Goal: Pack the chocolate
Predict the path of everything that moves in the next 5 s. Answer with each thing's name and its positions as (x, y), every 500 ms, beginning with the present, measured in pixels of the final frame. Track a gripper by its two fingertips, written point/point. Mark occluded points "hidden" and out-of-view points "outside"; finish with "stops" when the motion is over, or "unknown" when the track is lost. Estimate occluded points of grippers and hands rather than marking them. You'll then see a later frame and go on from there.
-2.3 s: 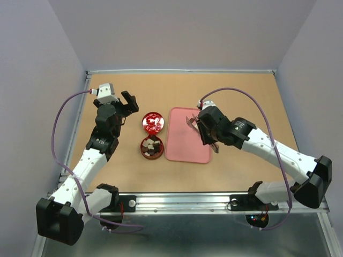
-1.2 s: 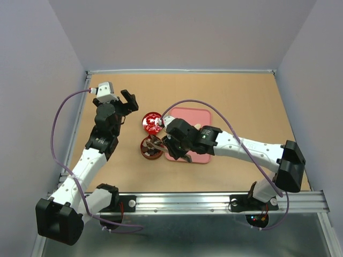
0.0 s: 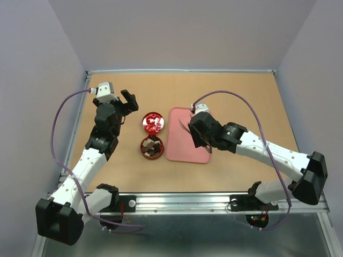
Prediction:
metal tongs: (197, 135) (207, 136) (207, 134) (205, 135) (206, 138) (194, 141) (183, 146) (176, 151) (174, 152) (175, 148) (181, 140)
white chocolate piece: hidden (197, 127) (197, 127) hidden hidden hidden (165, 139) (156, 146) (154, 149) (155, 151) (155, 153)
robot's right gripper: (195, 139)/(204, 135) (205, 141)/(214, 138) (206, 140)/(215, 137) (203, 140)/(211, 138) (206, 142)/(210, 141) (199, 140)/(203, 138) (183, 152)/(186, 149) (179, 157)/(182, 154) (178, 156)/(181, 154) (176, 157)/(182, 151) (181, 146)/(188, 141)

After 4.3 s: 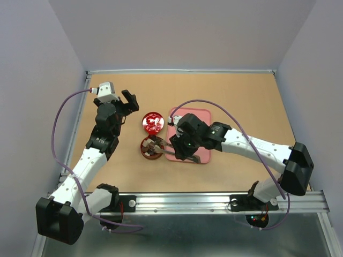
metal tongs: (174, 151) (179, 143) (184, 135) (199, 131) (217, 127) (227, 127) (226, 132) (226, 126) stops
robot's left gripper: (116, 99)/(134, 95) (116, 100)/(134, 95) (116, 100)/(134, 95) (116, 100)/(134, 95) (116, 100)/(134, 95) (116, 100)/(134, 95) (117, 100)/(136, 96) (117, 100)/(135, 96) (117, 100)/(135, 96) (120, 112)/(137, 106) (126, 127)/(141, 122)
robot's right gripper: (176, 157)/(182, 152) (179, 152)/(185, 147) (184, 140)/(191, 136) (199, 130)/(206, 128) (226, 129)/(233, 129) (225, 132)/(232, 133) (224, 135)/(231, 135) (220, 129)/(233, 131) (220, 127)/(237, 130) (212, 109)/(228, 111) (189, 108)/(203, 106)

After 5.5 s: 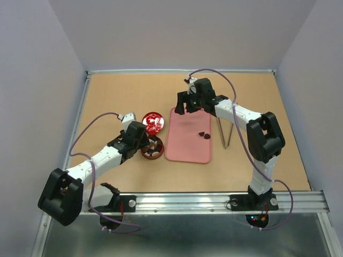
round red chocolate tin: (152, 148) (152, 148) (152, 148) (152, 146) (152, 145) (154, 141) (155, 137) (155, 134) stops
round tin lid, red inside with a picture on top: (153, 123) (153, 123) (153, 122) (150, 121) (152, 120) (153, 116) (155, 112) (156, 111) stops
brown chocolate piece: (151, 146) (151, 146) (151, 146) (150, 144) (151, 143) (153, 139) (154, 135) (154, 132) stops
white chocolate piece: (155, 154) (155, 154) (155, 153) (156, 152) (156, 150) (157, 146) (158, 142) stops
robot's left gripper: (136, 142)/(146, 139) (136, 148)/(143, 146) (139, 148)/(142, 147) (140, 148)/(141, 147) (141, 145)/(142, 145) (142, 141)/(143, 141) (143, 136)/(144, 136) (144, 134)/(145, 134) stops
robot's right gripper: (174, 111)/(184, 108) (163, 116)/(171, 111) (160, 121)/(168, 117) (159, 123)/(166, 119) (157, 124)/(163, 120) (155, 122)/(161, 118) (157, 124)/(162, 120) (155, 124)/(161, 119) (160, 112)/(167, 108) (162, 107)/(167, 104) (165, 109)/(168, 107)

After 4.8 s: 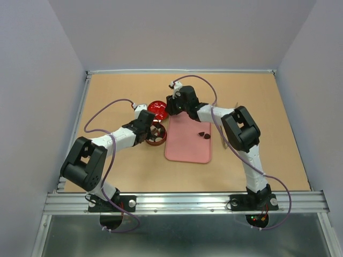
round red chocolate tin: (155, 134) (156, 133) (157, 131) (158, 130) (156, 128) (155, 126) stops
round tin lid, red inside with a picture on top: (158, 110) (159, 110) (160, 108) (161, 106) (159, 105) (157, 106) (156, 107) (156, 106) (155, 101) (157, 102) (161, 102)
brown chocolate piece: (154, 132) (155, 131) (156, 129) (156, 128) (155, 126) (154, 124) stops
white chocolate piece: (159, 139) (159, 139) (160, 137) (160, 135) (160, 133) (158, 131) stops
robot's left gripper: (144, 134)/(145, 134) (145, 133)/(146, 133) (146, 131)/(147, 131) (147, 129)/(147, 129) (146, 127)/(147, 127) (145, 125)/(145, 125) (144, 124)/(144, 124) stops
robot's right gripper: (164, 110)/(169, 108) (165, 109)/(167, 108) (167, 106)/(168, 105) (169, 104)/(170, 103) (166, 103)/(168, 102) (165, 106)/(166, 105) (164, 110)/(165, 109) (162, 122)/(164, 120) (164, 126)/(168, 122) (171, 102)/(176, 100) (170, 105)/(176, 104)

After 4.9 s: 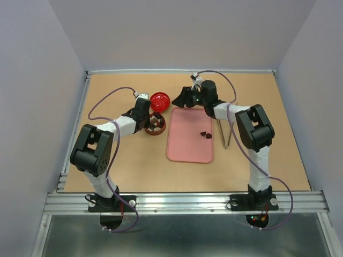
round tin lid, red inside with a picture on top: (160, 102) (163, 103) (163, 102) (164, 101) (165, 100) (163, 103) (161, 104) (160, 105) (160, 106) (158, 110) (157, 117)
robot's left gripper: (144, 122)/(145, 122) (146, 122)/(146, 122) (146, 122)/(147, 122) (147, 121)/(148, 121) (148, 119)/(149, 119) (149, 118)/(150, 118) (149, 118)/(150, 118) (147, 117)/(152, 117) (144, 117)/(153, 117) (137, 112)/(147, 110) (137, 114)/(147, 113)
robot's right gripper: (171, 103)/(178, 102) (167, 102)/(173, 101) (167, 103)/(174, 102) (165, 102)/(171, 100) (164, 105)/(168, 103) (163, 109)/(166, 106) (161, 109)/(164, 106) (161, 110)/(164, 107) (161, 110)/(164, 107) (161, 112)/(164, 109) (160, 118)/(163, 114)

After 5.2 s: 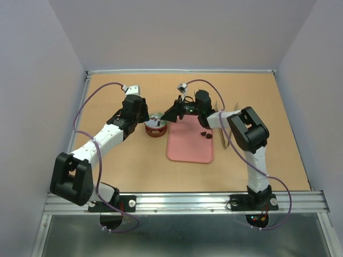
robot's left gripper: (136, 115)/(146, 113) (137, 115)/(146, 114) (140, 124)/(149, 122) (141, 127)/(150, 126) (143, 127)/(151, 126) (143, 127)/(152, 125) (143, 127)/(152, 125) (137, 121)/(152, 118) (110, 104)/(127, 96) (105, 102)/(122, 93) (104, 102)/(121, 94)
robot's right gripper: (161, 119)/(164, 114) (159, 120)/(163, 115) (154, 127)/(159, 122) (153, 132)/(158, 127) (154, 131)/(160, 127) (154, 132)/(161, 128) (155, 131)/(161, 129) (166, 129)/(176, 127) (209, 109)/(223, 111) (224, 108)/(240, 111) (225, 109)/(242, 112)

